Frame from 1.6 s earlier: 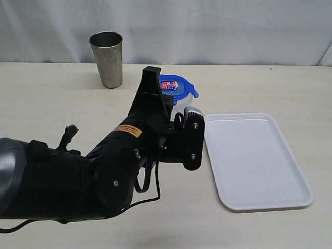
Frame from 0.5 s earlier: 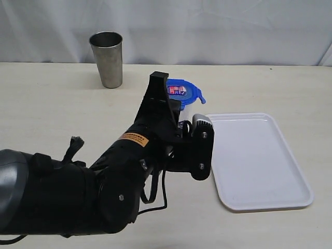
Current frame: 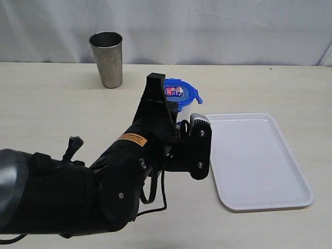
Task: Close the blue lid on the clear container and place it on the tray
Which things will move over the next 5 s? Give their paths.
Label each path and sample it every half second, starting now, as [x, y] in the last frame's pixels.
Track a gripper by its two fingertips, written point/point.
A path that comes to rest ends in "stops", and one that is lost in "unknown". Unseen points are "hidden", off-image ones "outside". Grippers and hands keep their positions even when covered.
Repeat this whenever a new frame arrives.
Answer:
robot's left gripper: [175, 107]/[175, 109] [174, 106]/[174, 108] [174, 109]/[174, 111] [173, 106]/[173, 113] [171, 91]/[171, 120] [152, 92]/[158, 122] [135, 92]/[145, 122] [118, 101]/[120, 104] [102, 91]/[102, 91] [117, 24]/[117, 24] [122, 78]/[122, 78]

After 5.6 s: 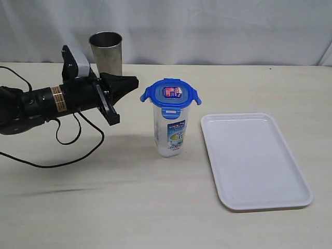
robot's left gripper: [140, 83]/[140, 83] [145, 90]/[145, 90] [147, 98]/[147, 98] [147, 97]/[147, 97] [147, 97]/[147, 97] [147, 97]/[147, 97] [143, 87]/[143, 87] [143, 87]/[143, 87] [142, 87]/[142, 87] [141, 78]/[141, 78] [141, 78]/[141, 78]
robot's right gripper: outside outside outside outside outside [259, 80]/[261, 80] [210, 105]/[210, 104] [207, 100]/[208, 98] [204, 106]/[204, 104] [201, 105]/[201, 104] [199, 105]/[199, 104]

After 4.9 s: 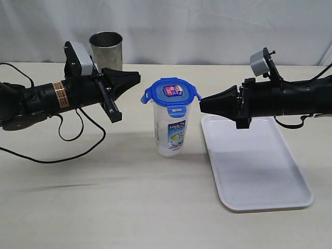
robot's left gripper: [141, 78]/[141, 78] [143, 81]/[143, 81] [143, 82]/[143, 82] [145, 88]/[145, 88] [147, 94]/[147, 94] [145, 99]/[145, 99] [145, 98]/[145, 98] [130, 86]/[130, 86] [130, 85]/[130, 85] [142, 58]/[142, 58] [154, 82]/[154, 82]
robot's right gripper: [199, 107]/[199, 106] [199, 99]/[199, 98] [199, 96]/[200, 95] [199, 95]/[200, 94] [199, 95]/[200, 94] [199, 95]/[200, 94] [199, 95]/[200, 94] [202, 93]/[203, 91] [188, 100]/[189, 99] [193, 111]/[194, 110] [201, 106]/[202, 105]

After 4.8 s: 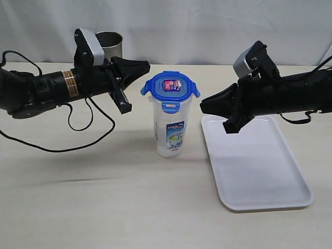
robot's left gripper: [151, 69]/[151, 69] [155, 85]/[155, 85] [138, 74]/[138, 74] [134, 74]/[134, 74] [136, 84]/[136, 84] [136, 85]/[136, 85] [136, 85]/[136, 85] [136, 87]/[136, 87] [136, 88]/[136, 88] [136, 85]/[136, 85] [142, 99]/[142, 99]
robot's right gripper: [200, 107]/[201, 106] [201, 105]/[202, 104] [204, 106]/[205, 104] [205, 80]/[206, 79] [199, 86]/[200, 85] [199, 85]/[200, 84] [197, 86]/[198, 85] [197, 87]/[198, 87] [192, 79]/[193, 78] [178, 88]/[179, 87] [178, 89]/[179, 88]

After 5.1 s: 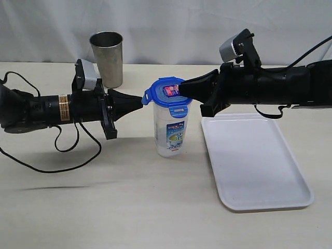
blue lid: [172, 93] [172, 93] [173, 94] [173, 94] [173, 94] [173, 94] [173, 94] [169, 94] [145, 97] [132, 99] [131, 99]
clear plastic container: [171, 123] [171, 123] [173, 124] [173, 124] [173, 124] [173, 124] [173, 124] [168, 124] [147, 126] [134, 128] [133, 129]
robot's left gripper: [144, 102]/[144, 102] [140, 101]/[152, 126] [153, 110]/[163, 139] [164, 114]/[175, 144] [165, 109]/[178, 138] [175, 112]/[190, 141] [175, 110]/[191, 139] [172, 115]/[183, 136] [157, 116]/[163, 139] [142, 119]/[144, 144] [142, 119]/[144, 144]
robot's right gripper: [178, 89]/[179, 88] [178, 90]/[179, 89] [178, 90]/[179, 89] [177, 90]/[178, 89] [177, 90]/[178, 89] [177, 90]/[178, 89] [177, 90]/[178, 89] [178, 90]/[179, 89] [188, 64]/[192, 61] [264, 36]/[275, 35] [234, 66]/[244, 75]

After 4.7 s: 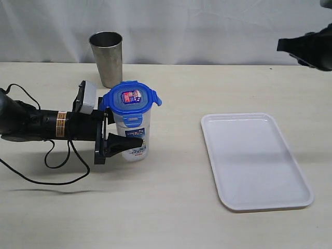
blue lid: [131, 100] [131, 99] [131, 99] [130, 98] [127, 97] stops
robot's right gripper: [288, 56]/[299, 58] [188, 72]/[198, 78] [150, 70]/[168, 73] [142, 92]/[155, 95] [138, 99]/[151, 102] [130, 106]/[143, 110] [129, 105]/[144, 110] [136, 101]/[155, 103] [139, 74]/[156, 68] [131, 119]/[131, 95] [131, 123]/[130, 100]

